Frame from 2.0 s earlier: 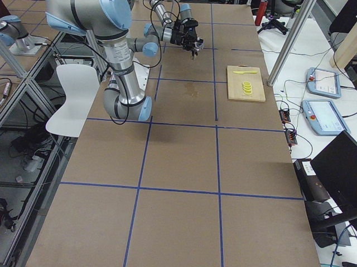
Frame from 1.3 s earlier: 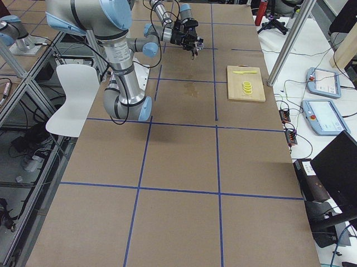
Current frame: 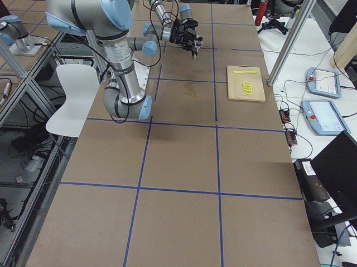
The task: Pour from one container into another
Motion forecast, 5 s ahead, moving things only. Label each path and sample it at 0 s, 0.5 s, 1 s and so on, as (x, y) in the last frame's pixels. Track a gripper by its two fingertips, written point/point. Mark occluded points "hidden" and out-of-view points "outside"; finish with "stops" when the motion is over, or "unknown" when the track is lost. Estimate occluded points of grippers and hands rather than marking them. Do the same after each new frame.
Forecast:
steel jigger: (195, 52) (195, 52) (195, 52) (196, 51) (198, 49) (200, 47) (206, 39) (208, 27) (210, 16) (211, 5) (209, 8)
robot's left gripper: (194, 57)/(191, 58) (194, 57)/(191, 58) (194, 57)/(191, 58) (194, 57)/(191, 58) (195, 57)/(192, 58) (201, 52)/(198, 52) (207, 43)/(204, 44) (209, 32)/(206, 32) (210, 20)/(207, 21) (213, 8)/(212, 8) (213, 5)/(212, 6)
robot's right gripper: (200, 46)/(202, 40) (201, 46)/(203, 40) (201, 43)/(203, 37) (199, 38)/(202, 34) stops

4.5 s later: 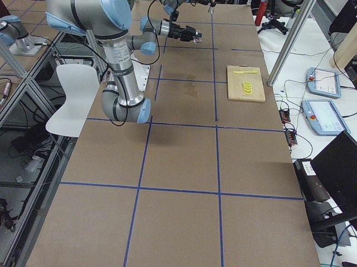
steel jigger: (211, 5) (209, 8) (207, 11) (205, 13) (203, 16) (198, 22) (195, 27) hidden hidden hidden (187, 38)
robot's left gripper: (213, 8)/(212, 9) (213, 5)/(212, 6) (207, 12)/(207, 13) (205, 17)/(205, 18) (202, 20)/(202, 21) (198, 26)/(197, 28) (193, 32)/(193, 33) (191, 36)/(191, 37) (191, 39)/(190, 41) stops

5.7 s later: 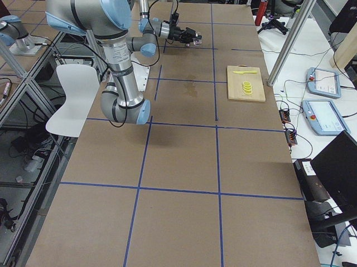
robot's left gripper: (189, 42)/(189, 43) (189, 42)/(188, 43) (189, 42)/(188, 43) (189, 42)/(188, 43) (189, 42)/(188, 43) (187, 43)/(187, 44) (187, 43)/(186, 44) (187, 43)/(186, 45) (187, 42)/(185, 45) (187, 38)/(185, 43) (188, 34)/(186, 38)

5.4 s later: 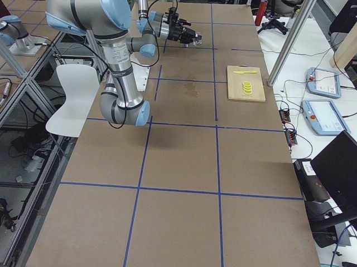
small clear glass cup: (197, 39) (197, 39) (197, 39) (197, 40) (197, 40) (197, 40) (199, 42) (201, 45) (204, 48) (204, 60) (202, 78)
robot's left gripper: (189, 27)/(186, 31) (190, 16)/(186, 21) (199, 8)/(193, 16) (216, 0)/(209, 9) outside/(209, 4) outside/(199, 5) (194, 2)/(193, 5) outside/(195, 3) stops
robot's right gripper: (199, 42)/(201, 38) (199, 41)/(201, 38) (199, 41)/(201, 38) (199, 42)/(201, 39) (199, 43)/(201, 39) (199, 42)/(201, 39) (198, 42)/(201, 39) (200, 43)/(203, 40) (204, 47)/(207, 46) (206, 59)/(209, 60) (204, 77)/(206, 80)

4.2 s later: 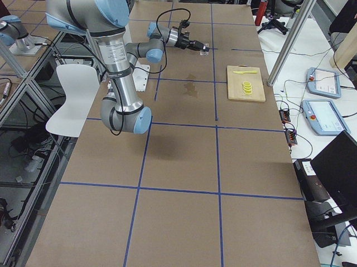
small clear glass cup: (205, 50) (203, 67) (201, 83) (199, 99) (198, 120) (195, 123) (190, 123) (187, 123) stops
robot's right gripper: (206, 51)/(209, 50) (206, 66)/(208, 68) (203, 82)/(205, 86) (203, 101)/(204, 107) (202, 121)/(202, 127) (196, 119)/(196, 125) (191, 119)/(192, 125) (190, 121)/(191, 127) (190, 122)/(191, 128) (190, 122)/(191, 128) (189, 119)/(190, 130)

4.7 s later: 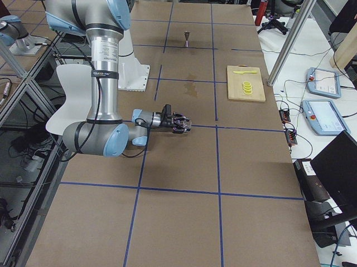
robot's right gripper: (190, 121)/(191, 129) (189, 118)/(190, 129) (189, 115)/(190, 127) (190, 115)/(191, 126) (190, 118)/(191, 129) (191, 116)/(192, 127) (191, 113)/(192, 124) (201, 115)/(204, 127) (215, 134)/(221, 147) (210, 158)/(218, 175) (191, 179)/(193, 199)

